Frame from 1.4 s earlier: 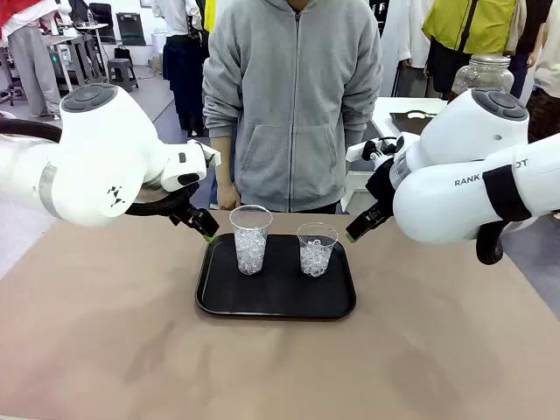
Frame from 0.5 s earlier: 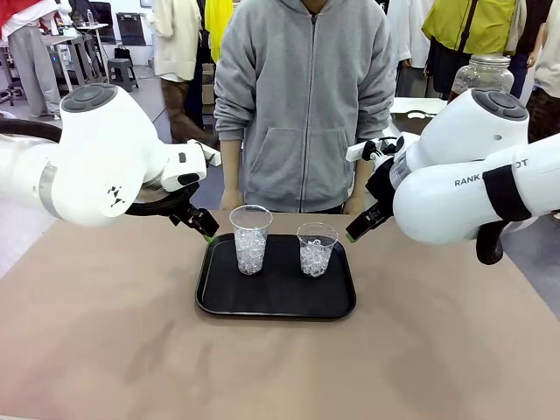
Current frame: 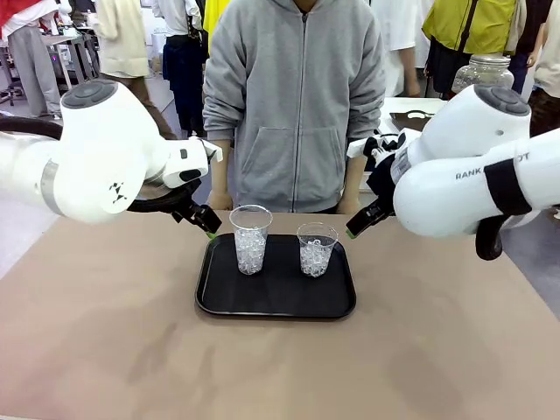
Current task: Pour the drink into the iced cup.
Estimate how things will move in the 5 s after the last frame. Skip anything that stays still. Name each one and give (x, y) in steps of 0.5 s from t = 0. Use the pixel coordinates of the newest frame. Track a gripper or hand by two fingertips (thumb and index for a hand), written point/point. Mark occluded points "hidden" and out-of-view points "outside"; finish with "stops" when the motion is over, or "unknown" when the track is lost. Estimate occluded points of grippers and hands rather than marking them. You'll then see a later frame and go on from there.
hand on the left: (230, 209)/(224, 213) (225, 210)/(219, 215) (220, 210)/(214, 216) (216, 211)/(210, 217) (217, 211)/(211, 217) (220, 211)/(214, 217) (225, 210)/(219, 216) (235, 209)/(228, 214) (243, 207)/(236, 212) stops
hand on the right: (338, 212)/(344, 216) (332, 212)/(339, 217) (327, 212)/(333, 217) (323, 212)/(329, 218) (323, 212)/(329, 218) (325, 212)/(331, 218) (329, 212)/(335, 216) (334, 212)/(340, 216) (336, 206)/(341, 209) (325, 176)/(324, 175) (314, 146)/(308, 141)
robot's left gripper: (213, 234)/(183, 219) (218, 194)/(186, 188) (212, 176)/(181, 186) (210, 181)/(180, 194) (206, 176)/(178, 193) (185, 160)/(167, 191) (179, 169)/(170, 204) (175, 165)/(171, 201) stops
robot's right gripper: (380, 218)/(350, 235) (386, 187)/(354, 191) (386, 187)/(361, 171) (387, 195)/(366, 175) (392, 194)/(371, 171) (401, 187)/(392, 148) (401, 194)/(403, 150) (397, 195)/(399, 154) stops

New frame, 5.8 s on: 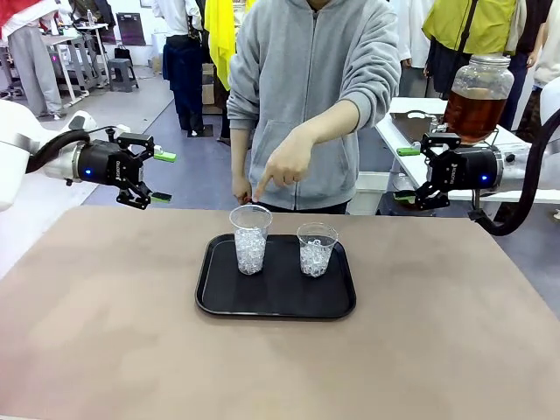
hand on the left: (249, 199)/(244, 203) (247, 201)/(242, 206) (239, 205)/(234, 209) stops
robot's left gripper: (175, 161)/(171, 198) (175, 161)/(171, 198) (173, 159)/(174, 190) (170, 166)/(177, 184) (171, 166)/(177, 184) (176, 190)/(184, 184) (185, 208)/(192, 195) (185, 208)/(192, 194) (196, 228)/(202, 205) (209, 238)/(213, 214) (214, 245)/(218, 222)

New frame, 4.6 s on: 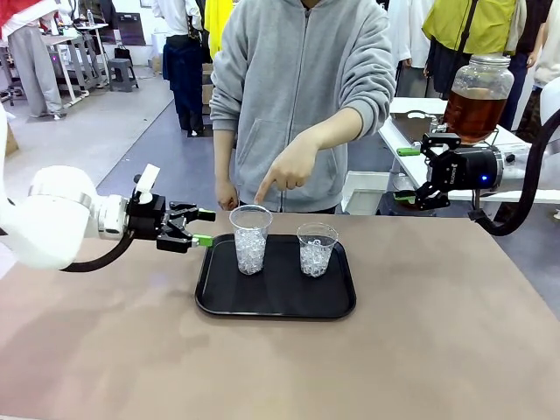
hand on the right: (273, 179)/(256, 203) (276, 178)/(258, 201) (280, 180)/(261, 200) (304, 180)/(294, 193) (338, 190)/(342, 196) (337, 211)/(343, 215) stops
robot's left gripper: (211, 240)/(215, 217) (215, 246)/(219, 223) (215, 246)/(219, 224) (222, 252)/(227, 229) (230, 254)/(234, 231) (236, 253)/(239, 231) (243, 255)/(246, 233) (251, 254)/(253, 233) (256, 254)/(256, 233) (259, 255)/(259, 234) (261, 251)/(261, 233)

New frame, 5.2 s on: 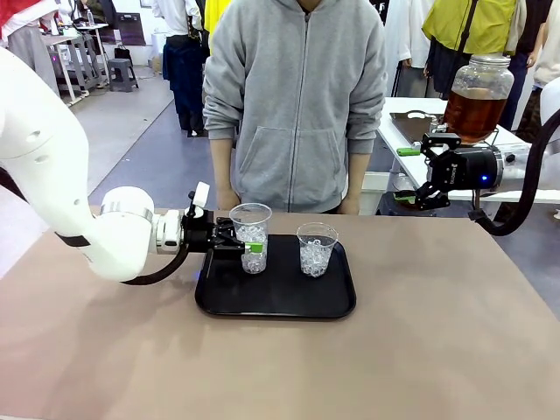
tall clear plastic cup with ice: (252, 238) (255, 228) (260, 206) (265, 184) (270, 162) stops
hand on the left: (238, 209)/(232, 213) (239, 208)/(233, 213) (239, 208)/(233, 212) (240, 208)/(234, 211) (241, 207)/(235, 211) (241, 207)/(235, 211) (241, 206)/(235, 210) (243, 204)/(237, 208) stops
hand on the right: (338, 212)/(344, 217) (339, 212)/(345, 217) (339, 211)/(345, 217) (340, 211)/(345, 216) (340, 211)/(346, 216) (316, 157)/(311, 154) (291, 143)/(274, 134) (279, 140)/(259, 128) (275, 145)/(257, 132) stops
robot's left gripper: (262, 247)/(260, 230) (266, 227)/(263, 209) (272, 210)/(268, 193) (280, 168)/(275, 153) (281, 161)/(275, 146) stops

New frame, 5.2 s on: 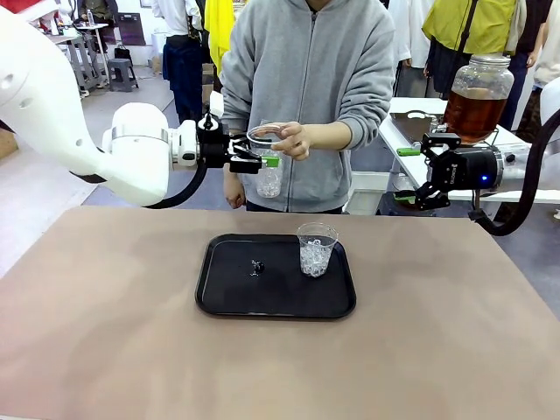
tall clear plastic cup with ice: (268, 161) (272, 160) (276, 160) (276, 159) (277, 158) (291, 158) (328, 157) (365, 153) (401, 150) (411, 147) (414, 146)
hand on the left: (243, 202)/(237, 207) (244, 202)/(239, 207) (245, 202)/(240, 207) (246, 202)/(240, 207) (245, 203)/(239, 208) (253, 207)/(244, 212) (327, 172)/(324, 179) (376, 148)/(375, 156) (416, 129)/(415, 138) (426, 122)/(428, 132) (428, 121)/(431, 131)
hand on the right: (271, 146)/(255, 132) (276, 146)/(259, 132) (280, 145)/(263, 131) (280, 144)/(264, 131) (280, 143)/(264, 130) (296, 145)/(281, 132) (340, 146)/(317, 134) (376, 142)/(358, 132) (408, 137)/(398, 128) (418, 136)/(410, 126) (420, 136)/(415, 125)
robot's left gripper: (277, 163)/(271, 146) (257, 167)/(252, 152) (216, 183)/(215, 165) (184, 205)/(187, 186) (179, 209)/(182, 189) stops

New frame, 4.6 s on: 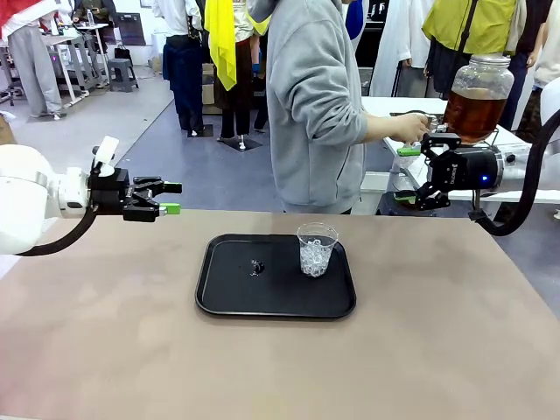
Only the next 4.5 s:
hand on the left: (427, 121)/(429, 131) (429, 122)/(431, 130) (438, 108)/(440, 115) (442, 106)/(445, 112) (445, 107)/(447, 114) stops
hand on the right: (418, 136)/(411, 126) (420, 136)/(417, 125) (420, 137)/(425, 128) (423, 137)/(431, 128) stops

